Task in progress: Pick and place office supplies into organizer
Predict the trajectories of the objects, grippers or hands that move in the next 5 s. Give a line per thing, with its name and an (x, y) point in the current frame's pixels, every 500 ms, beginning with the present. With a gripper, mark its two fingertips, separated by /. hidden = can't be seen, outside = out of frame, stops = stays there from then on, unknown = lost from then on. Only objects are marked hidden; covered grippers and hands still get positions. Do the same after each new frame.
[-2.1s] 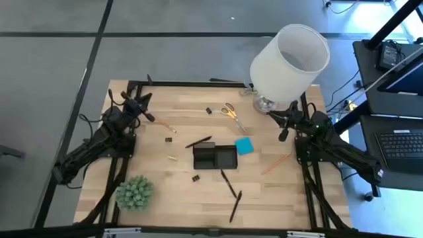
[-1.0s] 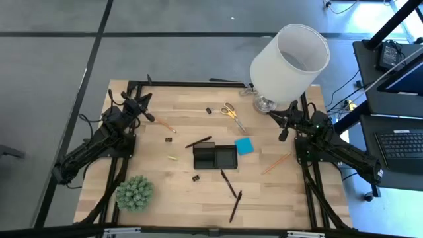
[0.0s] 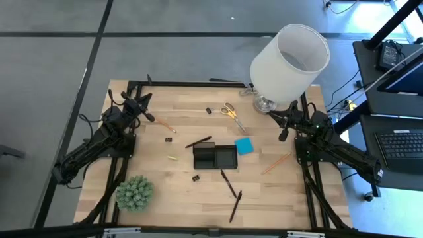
robot's left gripper: (152, 94)/(152, 94) (152, 94)/(152, 94) (152, 94)/(152, 94) (152, 94)/(152, 94) (152, 94)/(152, 94) (152, 94)/(152, 94) (152, 94)/(154, 95) (152, 93)/(157, 99) (157, 101)/(160, 108) (165, 110)/(166, 119) (192, 124)/(192, 133)

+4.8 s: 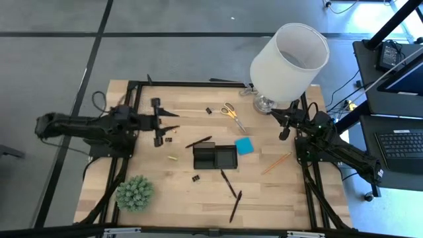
robot's left gripper: (181, 117)/(181, 126) (203, 131)/(202, 140) (207, 147)/(208, 155) (206, 167)/(206, 175) (205, 176)/(204, 182) (202, 181)/(201, 187) (201, 180)/(201, 186) (200, 178)/(199, 184) (199, 176)/(198, 182) stops

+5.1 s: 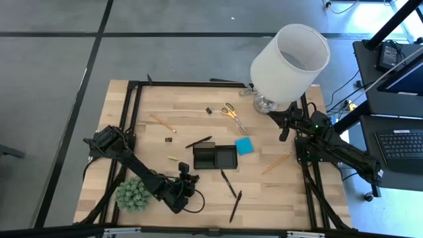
black binder clip: (196, 178) (197, 179) (201, 172) hidden hidden hidden hidden (201, 166) stops
robot's left gripper: (198, 178)/(198, 180) (199, 181)/(199, 181) (202, 171)/(202, 171) (207, 164)/(207, 164) (205, 163)/(205, 163) (204, 162)/(204, 162) (204, 160)/(204, 162) (195, 168)/(195, 171) (178, 157)/(178, 162) (177, 155)/(177, 160) (176, 154)/(176, 160)

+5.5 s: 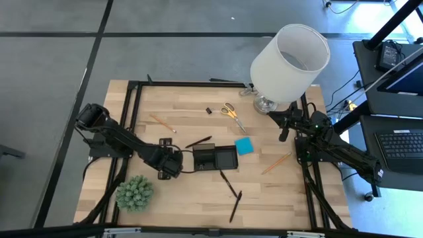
robot's left gripper: (171, 155)/(171, 161) (175, 157)/(175, 163) (174, 157)/(174, 162) (174, 158)/(173, 161) (176, 161)/(176, 162) (192, 167)/(192, 168) (203, 165)/(203, 165) (203, 166)/(203, 167) stops

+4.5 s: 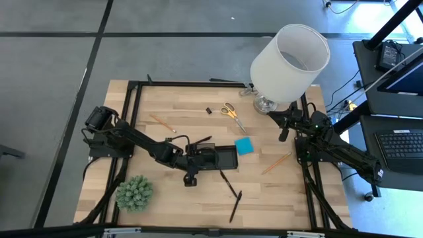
robot's left gripper: (203, 167)/(203, 169) (203, 167)/(203, 169) (202, 166)/(202, 168) (181, 156)/(181, 158) (166, 142)/(167, 146) (169, 139)/(170, 145) (168, 139)/(169, 144) (168, 140)/(168, 143) (168, 141)/(168, 141) stops

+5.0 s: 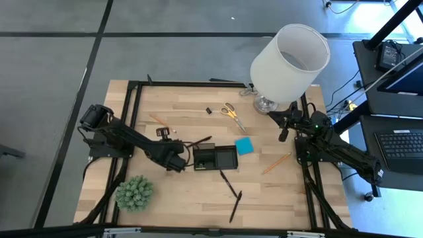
black binder clip: hidden hidden (189, 149) (200, 159) (208, 163) stops
robot's left gripper: (170, 142)/(170, 142) (177, 143)/(177, 143) (186, 148)/(186, 148) (198, 161)/(198, 161) (205, 165)/(205, 165) (208, 163)/(208, 163) (207, 163)/(207, 163) (207, 164)/(207, 164) (207, 162)/(208, 164) (205, 164)/(205, 166) (180, 131)/(181, 134)

